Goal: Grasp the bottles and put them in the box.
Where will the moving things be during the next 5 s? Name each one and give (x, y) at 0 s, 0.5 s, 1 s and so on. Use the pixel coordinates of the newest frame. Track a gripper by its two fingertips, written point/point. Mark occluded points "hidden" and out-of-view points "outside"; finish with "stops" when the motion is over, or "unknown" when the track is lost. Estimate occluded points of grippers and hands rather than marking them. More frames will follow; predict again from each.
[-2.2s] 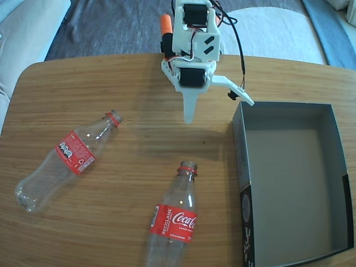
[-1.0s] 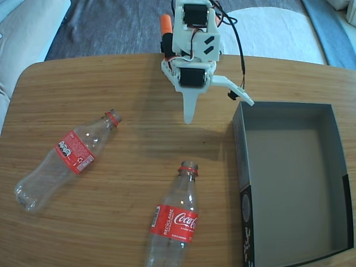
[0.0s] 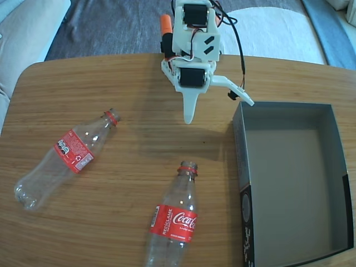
gripper: (189, 122)/(189, 122) (189, 122)/(189, 122) (188, 120)/(188, 120) (179, 142)/(179, 142) (180, 166)/(183, 167) (178, 179)/(206, 186) (179, 176)/(205, 179) (179, 174)/(205, 176) (176, 184)/(209, 189) (174, 185)/(206, 191) (171, 187)/(185, 190)

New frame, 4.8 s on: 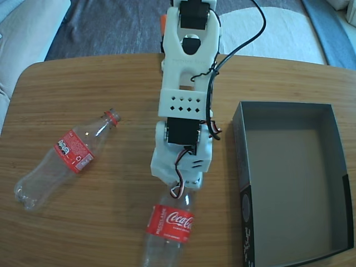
clear plastic bottle with red label: (169, 226) (165, 227) (156, 231) (172, 221) (189, 211) (230, 201) (280, 191) (298, 188) (302, 190) (297, 197) (291, 201)
gripper: (173, 185)/(191, 189) (171, 187)/(182, 189) (164, 190)/(175, 193) (162, 186)/(173, 191) (190, 165)/(204, 168) (231, 134)/(245, 134) (267, 118)/(280, 118) (280, 123)/(292, 123) (278, 124)/(289, 125) (280, 134)/(290, 135) (272, 140)/(282, 140)

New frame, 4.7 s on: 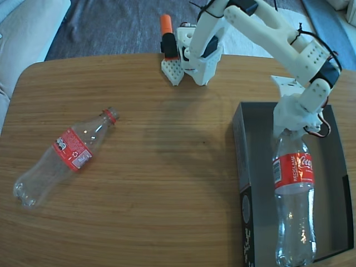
clear plastic bottle with red label: (294, 200) (288, 202) (277, 202) (273, 201) stops
clear plastic bottle with red label: (63, 159) (64, 160) (64, 159) (64, 159) (65, 162) (66, 164) (63, 158) (61, 155) (62, 157) (65, 162) (67, 166)
gripper: (277, 137)/(287, 138) (268, 138)/(277, 139) (261, 137)/(275, 138) (264, 142)/(287, 145) (240, 158)/(258, 168) (167, 148)/(168, 149) (131, 125)/(132, 125) (108, 105)/(109, 105) (93, 107)/(94, 107) (88, 111)/(109, 130) (91, 123)/(114, 141)

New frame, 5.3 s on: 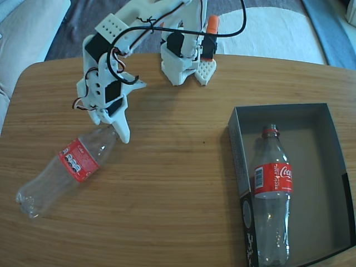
clear plastic bottle with red label: (68, 168) (67, 167) (65, 163) (64, 162) (64, 161) (64, 161) (53, 151) (47, 161) (59, 169) (81, 183) (116, 203)
gripper: (99, 127)/(124, 144) (106, 126)/(130, 142) (103, 125)/(121, 146) (100, 121)/(117, 143) (104, 123)/(121, 144) (99, 127)/(114, 146) (100, 127)/(105, 134) (92, 135)/(98, 142) (115, 136)/(122, 145) (148, 143)/(156, 152) (177, 151)/(187, 160)

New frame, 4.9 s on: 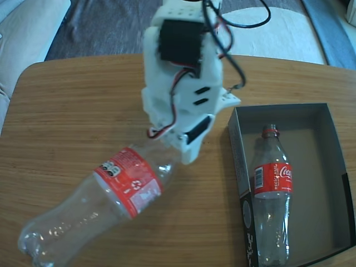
clear plastic bottle with red label: (103, 202) (183, 211) (309, 189) (320, 186) (330, 182) (341, 179) (336, 189) (330, 193) (331, 191) (332, 186) (327, 186)
gripper: (170, 151)/(180, 160) (229, 146)/(242, 153) (292, 119)/(305, 121) (313, 89)/(323, 87) (308, 103)/(317, 101) (313, 122)/(322, 121) (310, 130)/(319, 129) (305, 135)/(314, 135) (304, 134)/(313, 134) (305, 129)/(314, 128) (302, 127)/(310, 126)

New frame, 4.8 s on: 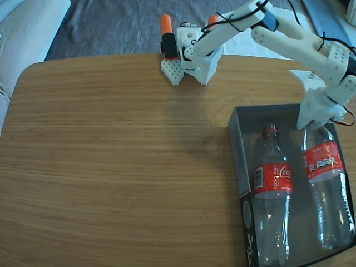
clear plastic bottle with red label: (329, 186) (322, 186) (315, 186) (310, 186) stops
gripper: (301, 128)/(310, 128) (301, 127)/(322, 126) (298, 134)/(318, 135) (298, 132)/(299, 132) (258, 155)/(258, 156) (201, 130)/(201, 130) (197, 112)/(197, 112) (196, 106)/(196, 106) (196, 107)/(196, 107) (189, 110)/(189, 110) (189, 114)/(189, 114)

